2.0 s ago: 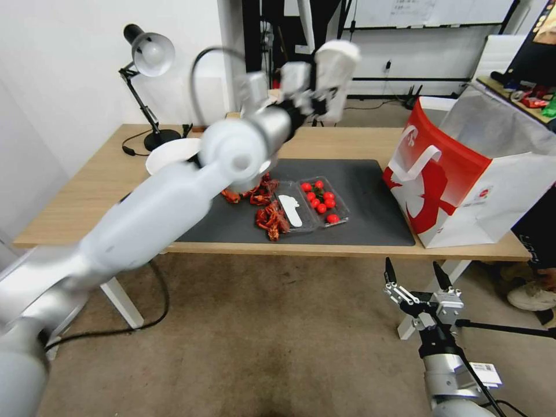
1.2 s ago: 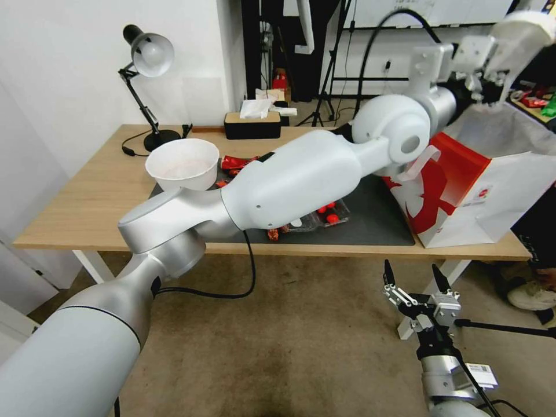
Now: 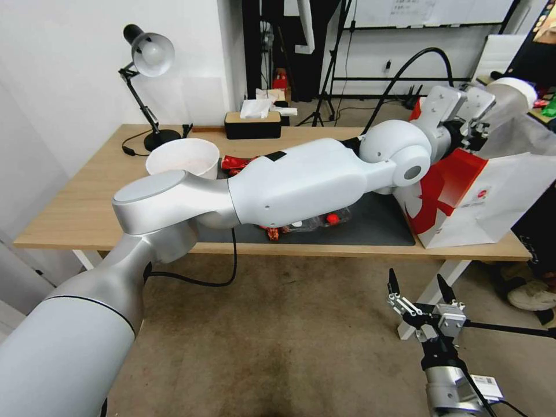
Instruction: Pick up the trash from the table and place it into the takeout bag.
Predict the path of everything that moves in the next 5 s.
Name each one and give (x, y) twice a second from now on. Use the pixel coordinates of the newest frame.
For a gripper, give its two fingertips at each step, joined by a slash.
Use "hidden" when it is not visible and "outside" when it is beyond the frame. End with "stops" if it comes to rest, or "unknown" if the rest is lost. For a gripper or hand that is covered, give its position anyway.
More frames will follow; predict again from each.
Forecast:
robot's left gripper: (488, 124)/(490, 125) (493, 134)/(506, 141) (472, 104)/(520, 122) (333, 119)/(374, 131) (258, 175)/(294, 185) (191, 218)/(231, 226) (178, 245)/(220, 251) (181, 249)/(221, 254) (183, 248)/(223, 253) (195, 181)/(233, 195) (235, 132)/(262, 155)
robot's right gripper: (440, 274)/(393, 269) (440, 275)/(393, 269) (438, 272)/(391, 267) (438, 270)/(391, 265) (439, 264)/(393, 259) (437, 265)/(391, 261) (436, 266)/(390, 261) (435, 266)/(389, 261) (431, 266)/(386, 263) (427, 266)/(383, 264) (426, 266)/(381, 264)

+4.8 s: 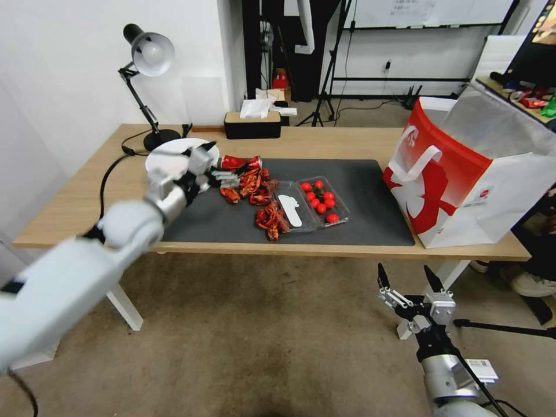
robot's left gripper: (216, 143)/(248, 163) (254, 127)/(274, 153) (258, 130)/(268, 159) (250, 134)/(255, 163) (250, 138)/(254, 167) (246, 142)/(251, 169) (246, 147)/(251, 174) (248, 145)/(253, 173) (245, 138)/(252, 165) (245, 143)/(250, 165) (246, 155)/(247, 161)
robot's right gripper: (426, 266)/(381, 263) (431, 268)/(385, 266) (433, 269)/(388, 265) (439, 272)/(393, 267) (440, 274)/(395, 269) (439, 276)/(394, 270) stops

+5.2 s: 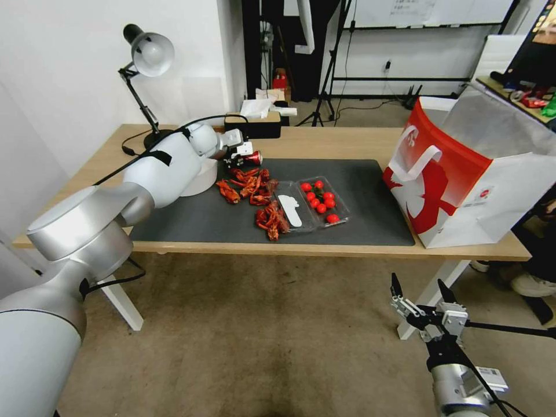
crushed red soda can: (242, 159) (347, 125) (453, 91) (512, 91) (501, 141) hidden hidden hidden hidden hidden hidden
robot's left gripper: (245, 159)/(245, 160) (277, 134)/(277, 135) (450, 62)/(451, 62) (520, 101)/(520, 101) (501, 109)/(512, 116) (409, 86)/(445, 101) (281, 105)/(319, 120) (208, 159)/(248, 169) (164, 230)/(207, 234) (162, 254)/(205, 257) (166, 253)/(208, 256)
robot's right gripper: (440, 279)/(395, 273) (439, 279)/(394, 273) (438, 280)/(394, 273) (445, 283)/(400, 275) (445, 282)/(400, 275) (439, 281)/(395, 274) (440, 279)/(395, 272) (438, 273)/(393, 267) (435, 269)/(390, 264) (425, 259)/(382, 259) (419, 264)/(377, 264)

